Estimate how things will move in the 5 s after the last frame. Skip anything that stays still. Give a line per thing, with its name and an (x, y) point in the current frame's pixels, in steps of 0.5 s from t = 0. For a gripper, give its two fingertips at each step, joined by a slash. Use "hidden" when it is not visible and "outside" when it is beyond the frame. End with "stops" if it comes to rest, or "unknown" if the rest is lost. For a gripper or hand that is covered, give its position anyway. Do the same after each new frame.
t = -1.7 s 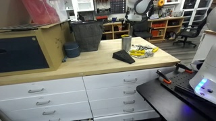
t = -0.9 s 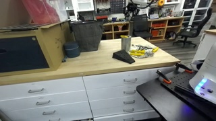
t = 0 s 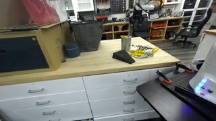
yellow T-handle hex key: (125, 39) (125, 39) (125, 39) (125, 39) (125, 39) (125, 39) (125, 39) (125, 39) (125, 39) (126, 37) (126, 33)
gripper: (138, 28)/(133, 28) (133, 27)/(129, 29) (130, 31)/(127, 33) (130, 33)/(127, 35) (129, 33)/(126, 35) (127, 34)/(125, 36) (128, 35)/(125, 36) (126, 36)/(124, 37) (125, 37)/(125, 37) (126, 36)/(125, 36) (128, 29)/(128, 29)

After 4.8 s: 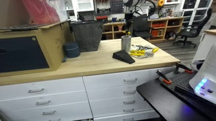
yellow T-handle hex key: (127, 35) (126, 30) (125, 26) (127, 33) (128, 39) (128, 44) (129, 47) (130, 48) (130, 50) stops
gripper: (127, 32)/(127, 33) (128, 24)/(128, 25) (126, 23)/(125, 24) (128, 30)/(128, 30) (128, 37)/(129, 38) (128, 40)/(128, 41) (129, 44)/(130, 45) (130, 45)/(131, 46) (130, 46)/(131, 47) (132, 47)/(132, 48) (131, 48)/(132, 48)

